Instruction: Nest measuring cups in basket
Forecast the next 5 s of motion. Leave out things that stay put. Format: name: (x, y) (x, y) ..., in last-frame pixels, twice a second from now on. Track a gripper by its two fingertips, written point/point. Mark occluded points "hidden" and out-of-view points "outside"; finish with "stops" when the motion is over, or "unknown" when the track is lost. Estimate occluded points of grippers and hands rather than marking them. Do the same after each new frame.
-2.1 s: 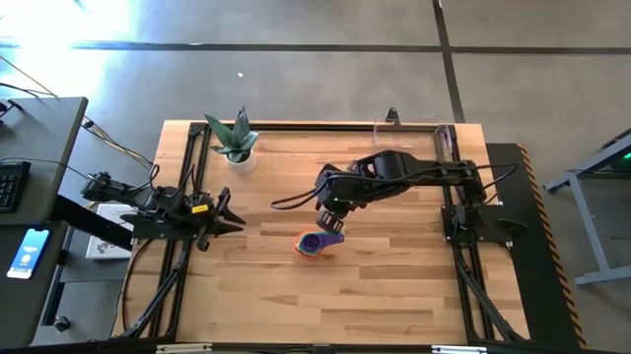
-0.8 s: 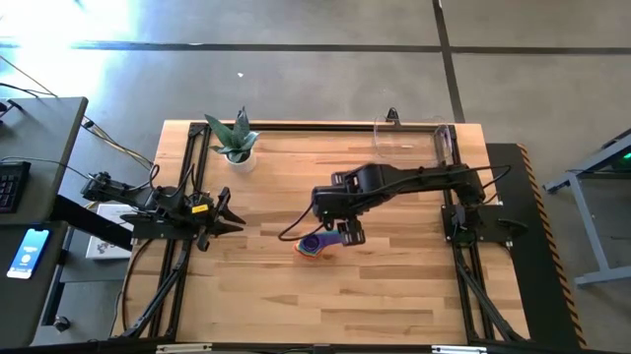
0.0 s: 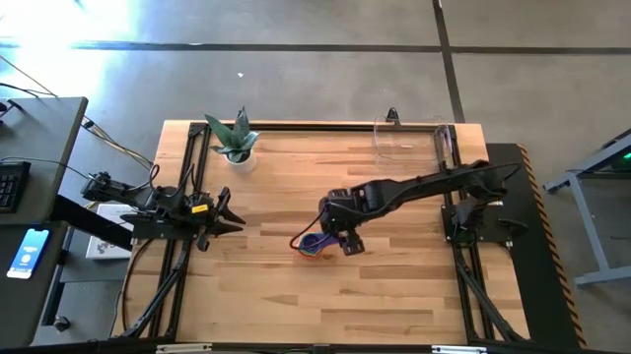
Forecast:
stack of colorful measuring cups: (314, 244) (314, 244) (314, 244) (314, 244) (312, 243) (310, 242) (306, 240) (303, 235) (305, 238) (301, 236) (298, 222)
robot's right gripper: (336, 240)/(331, 219) (327, 243)/(322, 223) (325, 249)/(320, 230) (326, 251)/(322, 232) (325, 248)/(322, 232) (323, 247)/(322, 237) (323, 244)/(322, 236) (320, 235)/(319, 227) (319, 232)/(319, 228) (316, 228)/(316, 226) (314, 217)/(314, 216)

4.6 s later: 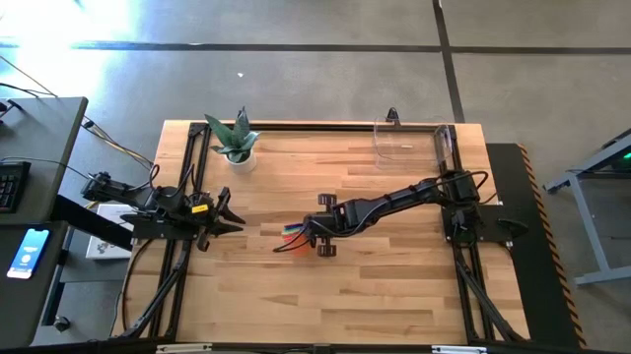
stack of colorful measuring cups: (301, 236) (298, 220) (299, 201) (314, 177) (341, 154) (363, 142) (385, 132) (403, 130) (411, 133) (412, 138) (412, 143)
robot's right gripper: (315, 227)/(315, 225) (314, 215)/(315, 214) (317, 194)/(317, 193) (336, 173)/(336, 172) (364, 155)/(365, 154) (380, 143)/(381, 142) (407, 139)/(408, 138) (424, 135)/(425, 134) (433, 137)/(434, 137) (437, 142)/(438, 141) (435, 154)/(436, 153)

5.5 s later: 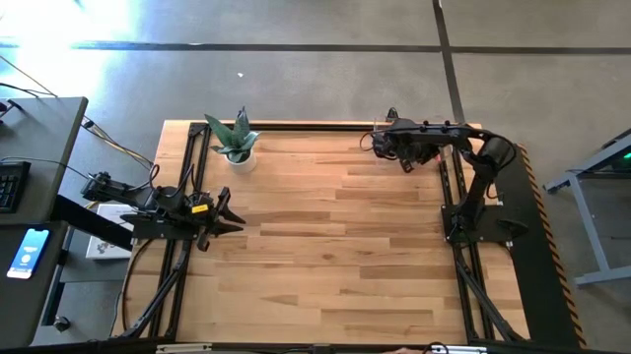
stack of colorful measuring cups: (413, 144) (412, 143) (410, 143) (405, 140) (396, 136) (388, 139) (385, 140) (385, 142) (384, 149) stops
robot's right gripper: (437, 152)/(438, 152) (435, 151)/(436, 151) (431, 153)/(432, 153) (421, 131)/(422, 130) (412, 123)/(412, 122) (407, 129)/(408, 128) (405, 130)/(406, 129) (402, 132)/(402, 130) (399, 140)/(399, 139) stops

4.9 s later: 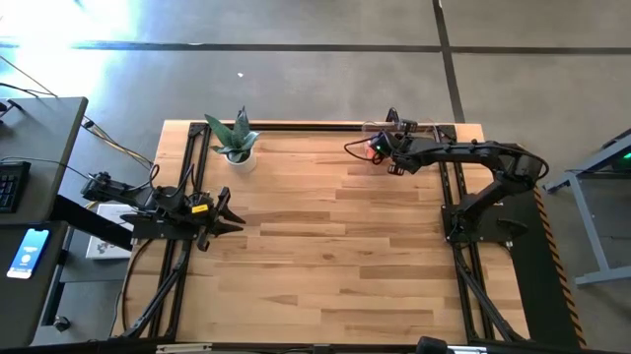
robot's right gripper: (398, 144)/(399, 140) (398, 148)/(400, 140) (399, 150)/(400, 140) (391, 149)/(398, 140) (369, 156)/(377, 148) (379, 173)/(384, 164) (391, 184)/(394, 174) (393, 193)/(395, 183) stops

